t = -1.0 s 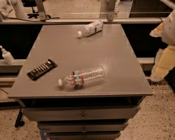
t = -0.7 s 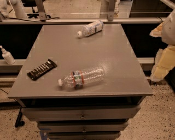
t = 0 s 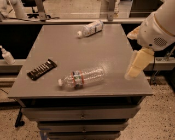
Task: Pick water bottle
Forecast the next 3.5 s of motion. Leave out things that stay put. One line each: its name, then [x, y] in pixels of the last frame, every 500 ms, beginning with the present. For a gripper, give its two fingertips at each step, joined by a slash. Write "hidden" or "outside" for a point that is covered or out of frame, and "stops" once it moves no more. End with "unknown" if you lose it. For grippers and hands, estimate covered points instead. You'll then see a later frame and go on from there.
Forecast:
clear water bottle with red-edged label: [82, 78] [82, 78] [82, 78] [82, 78] [82, 78] [82, 76] [83, 72] [83, 69]
robot gripper: [128, 36]/[128, 78] [106, 39]/[106, 80] [89, 45]/[91, 85] [85, 53]/[87, 85] [80, 62]/[82, 86] [78, 66]/[79, 84] [78, 64]/[80, 78] [78, 63]/[80, 75]

